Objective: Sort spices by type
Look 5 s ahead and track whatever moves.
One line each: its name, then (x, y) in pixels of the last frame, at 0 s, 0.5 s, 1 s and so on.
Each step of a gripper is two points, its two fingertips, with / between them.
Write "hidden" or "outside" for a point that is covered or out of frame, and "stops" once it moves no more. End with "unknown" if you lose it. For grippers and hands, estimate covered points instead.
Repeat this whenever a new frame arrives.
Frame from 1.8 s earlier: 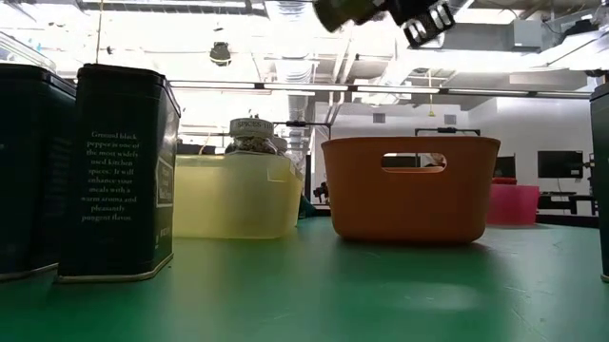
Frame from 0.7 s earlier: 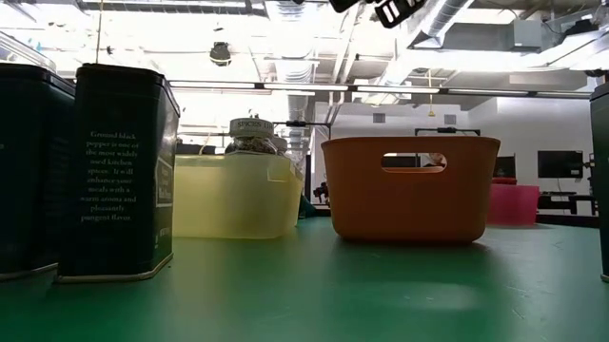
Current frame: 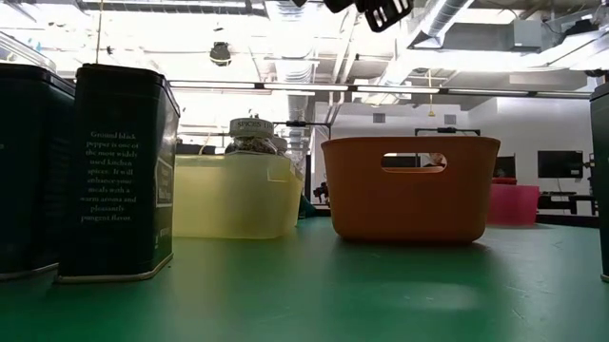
glass spice jar with green herbs: (300, 1) (306, 5) (312, 9) (313, 8) (314, 5) (322, 2) hidden hidden hidden hidden hidden
robot's left gripper: outside outside (330, 12)/outside (330, 5)/outside outside outside (335, 2)/outside (271, 5)/outside outside outside (230, 2)/outside

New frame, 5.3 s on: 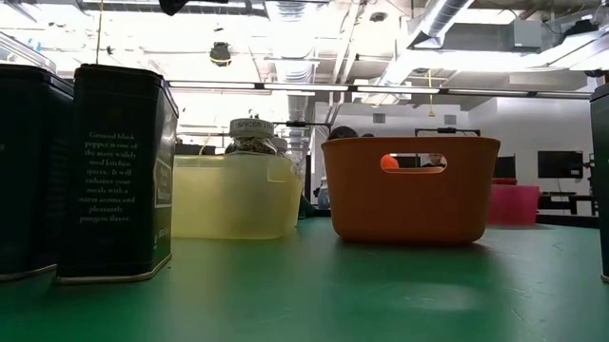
dark green black pepper tin: (601, 182) (601, 182) (601, 182) (601, 182) (603, 182) (577, 175) (504, 155) (430, 136) (386, 136) (386, 164) (386, 193)
robot's left gripper: outside outside (211, 7)/outside outside outside outside outside outside (202, 1)/outside outside outside
robot's right gripper: outside outside outside outside/(579, 20) outside/(600, 125) outside (562, 34)/(489, 68) (378, 39)/(376, 62) (395, 153)/(390, 157) (392, 157)/(387, 164) (366, 44)/(377, 65)

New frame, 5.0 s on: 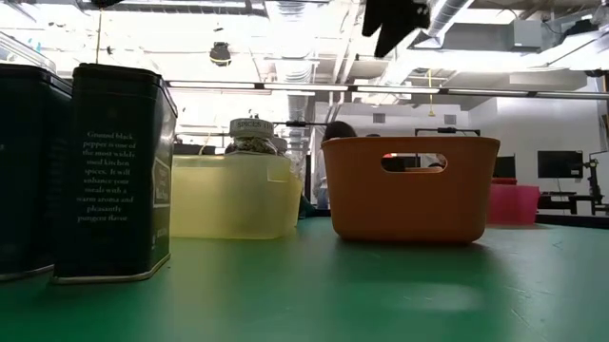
dark green black pepper tin: (29, 171) (29, 171) (29, 171) (29, 171) (29, 171) (33, 142) (131, 76) (313, 65) (377, 99) hidden hidden
robot's left gripper: outside outside (28, 87)/outside (93, 87)/outside (98, 134)/outside (70, 131)/(24, 119) (166, 43)/(149, 21) (321, 47)/(323, 30) (383, 111)/(385, 104) (371, 150)/(374, 151) (359, 87)/(364, 79)
robot's right gripper: (366, 44)/(377, 65) (378, 15)/(405, 40) (389, 16)/(417, 39) (386, 15)/(414, 38) (384, 15)/(413, 37) (388, 17)/(415, 38) (405, 3)/(429, 26) outside/(465, 19) outside outside outside

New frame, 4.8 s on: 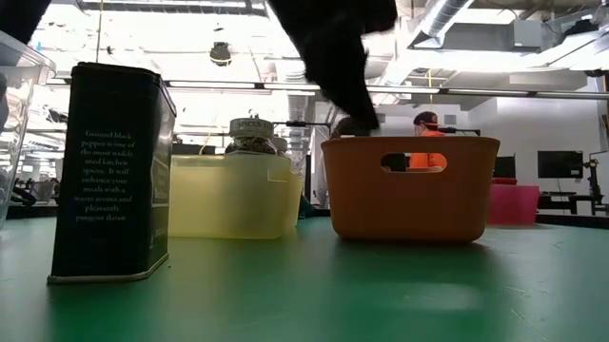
dark green black pepper tin: (117, 174) (117, 174) (117, 174) (117, 174) (107, 174) (237, 107) (367, 41) (384, 106) (394, 162) (404, 173) (404, 173)
robot's left gripper: (369, 132)/(374, 131) (318, 59)/(318, 40) outside (202, 50)/(85, 5) (185, 178)/(80, 181) (220, 146)/(188, 139) (359, 52)/(353, 34) (377, 122)/(375, 110) (355, 159)/(353, 154) (349, 103)/(351, 89) (323, 67)/(330, 50)
robot's right gripper: outside outside outside outside outside outside outside outside outside outside (450, 18)/(462, 35)

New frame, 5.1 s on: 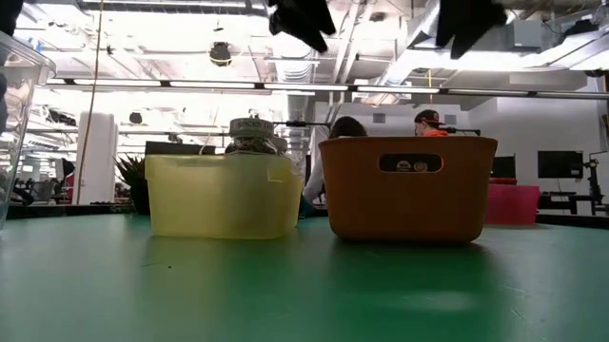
dark green black pepper tin: hidden hidden hidden hidden hidden (433, 131) (423, 97) (420, 116) hidden hidden hidden
robot's left gripper: (322, 55)/(330, 39) (285, 27)/(294, 11) (287, 1)/outside (249, 17)/(258, 6) (199, 41)/(209, 29) (179, 37)/(189, 23) (178, 31)/(188, 16) (189, 18)/outside (190, 7)/outside stops
robot's right gripper: (443, 40)/(457, 55) (423, 119)/(444, 127) (412, 142)/(435, 151) (405, 169)/(439, 175) (410, 197)/(433, 197) (414, 159)/(423, 162) (415, 83)/(427, 94) (423, 108)/(444, 115) (407, 149)/(432, 152) (401, 151)/(441, 157) (397, 127)/(427, 132)

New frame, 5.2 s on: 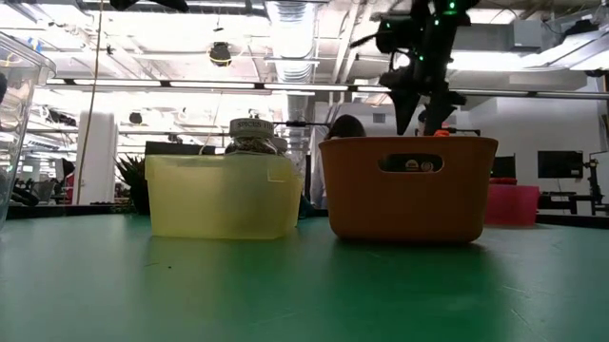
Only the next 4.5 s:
robot's left gripper: (190, 9)/outside (193, 18)/outside (192, 22)/(203, 4) (191, 34)/(203, 19) (259, 54)/(265, 41) (276, 61)/(279, 46) (276, 59)/(279, 41) (276, 51)/(282, 28) (276, 41)/(282, 18) (277, 40)/(283, 17)
robot's right gripper: (398, 134)/(425, 140) (390, 147)/(417, 151) (390, 182)/(417, 184) (394, 186)/(410, 187) (395, 148)/(409, 151) (440, 50)/(466, 65) outside outside outside outside

